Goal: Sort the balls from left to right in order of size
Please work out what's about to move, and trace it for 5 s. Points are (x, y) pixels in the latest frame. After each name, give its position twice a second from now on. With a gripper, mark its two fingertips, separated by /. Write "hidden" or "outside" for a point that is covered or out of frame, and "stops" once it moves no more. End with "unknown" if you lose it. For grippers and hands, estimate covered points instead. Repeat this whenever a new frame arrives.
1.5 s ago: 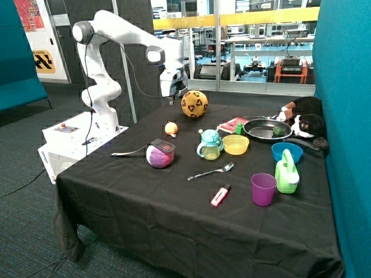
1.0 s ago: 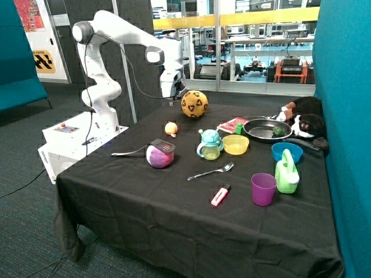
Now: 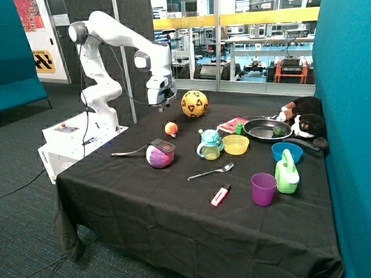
gripper: (162, 111)/(168, 108) (155, 115)/(161, 111) (146, 120)/(153, 115) (138, 125)/(146, 120) (133, 130)/(141, 125) (130, 135)/(138, 129) (130, 138)/(138, 132) (131, 141)/(139, 135) (134, 144)/(142, 138) (138, 147)/(145, 140) (139, 149)/(146, 142)

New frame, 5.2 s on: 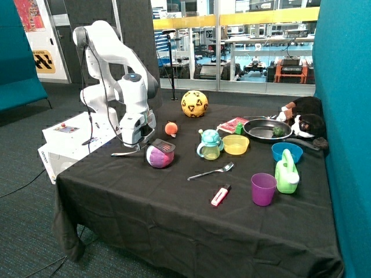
black slotted spatula with metal handle: (144, 148) (144, 148) (145, 148) (145, 148) (145, 148) (146, 148) (146, 147) (146, 144) (146, 138) (148, 133) (153, 131)
gripper: (139, 149)/(146, 143) (142, 149)/(148, 143) (143, 150)/(149, 144) (146, 150)/(151, 145) (147, 150)/(149, 147) (147, 149)/(149, 148) (147, 149)/(149, 147) (147, 146)/(148, 144) (146, 140)/(147, 138) (151, 133)/(152, 132) (156, 131)/(157, 130)

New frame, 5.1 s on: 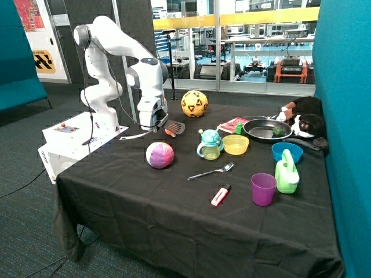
black slotted spatula with metal handle: (154, 130) (157, 133) (159, 135) (160, 137) (161, 139) (161, 140) (161, 140) (161, 141) (161, 143) stops
gripper: (156, 131)/(157, 130) (160, 133)/(161, 132) (163, 135)/(163, 134) (163, 138)/(164, 137) (165, 140)/(166, 139) (166, 141)/(167, 140) (166, 141)/(167, 140) (165, 142)/(166, 141) (164, 144)/(167, 138) (163, 143)/(168, 135) (165, 136)/(169, 129)

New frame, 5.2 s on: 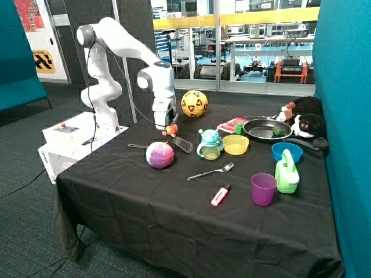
gripper: (166, 133)/(170, 126) (162, 127)/(167, 121) (152, 129)/(160, 122) (148, 137)/(158, 129) (147, 143)/(157, 134) (146, 147)/(156, 138) (149, 150)/(159, 141) (150, 153)/(160, 143) (154, 154)/(163, 145) (157, 155)/(165, 145) (159, 155)/(166, 146)

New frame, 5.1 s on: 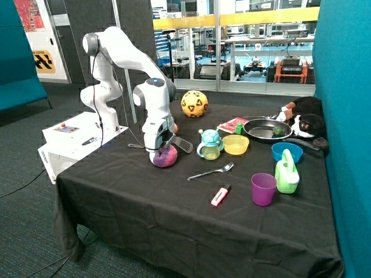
pink and purple soft ball: (163, 155) (162, 155) (162, 154) (161, 152) (160, 150) (160, 143) (163, 134) (166, 126) (168, 119) (170, 114) (172, 108)
gripper: (158, 155)/(166, 146) (157, 155)/(165, 147) (159, 153)/(161, 150) (160, 151)/(161, 150) (158, 147)/(159, 147) (159, 140)/(159, 139) (162, 132)/(163, 131) (165, 124)/(165, 123) (167, 118)/(167, 117) (170, 113)/(169, 112) (171, 107)/(171, 106)

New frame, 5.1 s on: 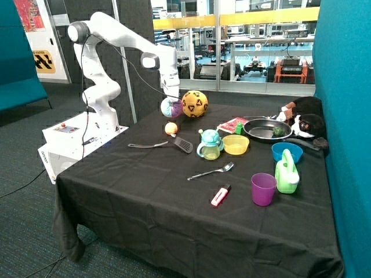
pink and purple soft ball: (172, 107) (174, 106) (176, 106) (179, 108) (181, 111) (181, 114) (181, 117) stops
gripper: (172, 106)/(172, 105) (174, 102)/(174, 102) (176, 103)/(176, 103) (179, 106)/(179, 106) (181, 111)/(180, 110) (181, 113)/(181, 113) (182, 116)/(181, 115) stops

